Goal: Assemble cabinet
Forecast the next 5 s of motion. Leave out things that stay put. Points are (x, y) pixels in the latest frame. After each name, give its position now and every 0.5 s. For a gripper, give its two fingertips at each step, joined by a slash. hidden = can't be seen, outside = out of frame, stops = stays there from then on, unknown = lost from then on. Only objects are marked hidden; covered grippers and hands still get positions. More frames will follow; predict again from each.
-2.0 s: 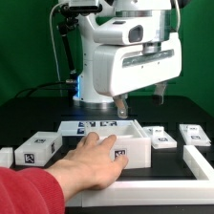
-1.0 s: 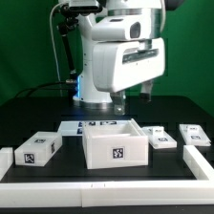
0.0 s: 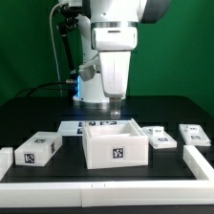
white open cabinet body: (115, 144) (115, 144) (115, 144) (115, 144) (115, 144) (115, 144) (113, 143) (116, 147) (134, 155) (150, 161) (161, 162)
gripper: (115, 117)/(115, 107) (119, 120)/(111, 113) (121, 121)/(113, 113) (121, 128)/(114, 119) (121, 141)/(114, 129) (118, 138)/(116, 132) (117, 135)/(117, 135) (119, 139)/(119, 138) (135, 147)/(135, 146) (157, 153)/(157, 152) (167, 155)/(167, 154)

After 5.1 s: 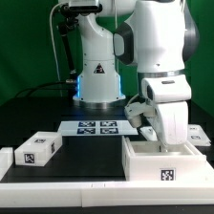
white cabinet door with handle: (195, 135) (195, 135) (195, 135) (195, 135) (195, 135) (195, 135) (195, 135) (195, 135) (195, 135) (192, 131) (183, 126)
gripper: (165, 155)/(165, 154) (166, 158)/(162, 151) (169, 159)/(160, 146) (172, 124)/(167, 117) (200, 121)/(195, 114) (198, 123)/(193, 117) (198, 127)/(193, 120) (195, 133)/(191, 125) (193, 132)/(192, 130) (193, 131)/(192, 130) (180, 120)/(179, 119)

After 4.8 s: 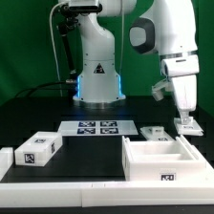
white cabinet door with handle: (188, 126) (176, 126) (165, 126) (162, 127) (163, 128) (164, 129) (165, 130) (165, 132) (166, 134) (169, 136) (171, 140)
gripper: (187, 124)/(186, 123) (166, 120)/(166, 120) (163, 121)/(163, 121) (157, 123)/(157, 122) (159, 124)/(158, 123) (161, 125)/(160, 125) (163, 126)/(162, 125) (163, 127)/(163, 126) (163, 130)/(163, 129) (166, 134)/(166, 133) (167, 135)/(167, 134)

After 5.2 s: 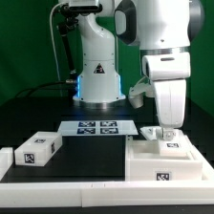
white cabinet door with handle: (173, 143) (175, 148) stops
gripper: (168, 138)/(168, 137) (170, 145)/(170, 144) (170, 147)/(169, 145) (170, 148)/(168, 138) (163, 122)/(162, 111) (160, 119)/(157, 111) (161, 125)/(154, 118) (163, 128)/(153, 120) (163, 132)/(153, 124) (163, 140)/(154, 131) (160, 137)/(156, 134)

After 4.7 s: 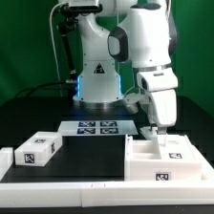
white cabinet door with handle: (159, 137) (160, 138) (159, 137) (148, 123) (142, 123) (140, 125) (139, 126) (139, 128) (141, 130) (140, 130) (139, 132)
gripper: (163, 140)/(154, 131) (158, 137)/(156, 135) (157, 135)/(157, 135) (147, 121)/(147, 120) (141, 119)/(141, 118) (136, 120)/(136, 119) (136, 121)/(136, 120) (139, 125)/(139, 124) (140, 126)/(140, 125) (138, 126)/(138, 125) (136, 128)/(136, 127)

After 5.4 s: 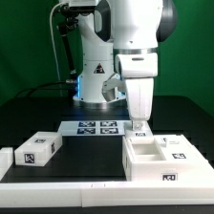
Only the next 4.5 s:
white cabinet door with handle: (139, 133) (142, 138) (144, 140) (146, 144) (148, 148) (149, 151) stops
gripper: (136, 129)/(136, 128) (140, 135)/(139, 134) (141, 138)/(141, 137) (141, 139)/(141, 138) (146, 146)/(145, 145) (146, 149)/(146, 148) (147, 151)/(145, 145) (141, 134)/(141, 124) (134, 128)/(140, 122) (134, 130)/(142, 123)

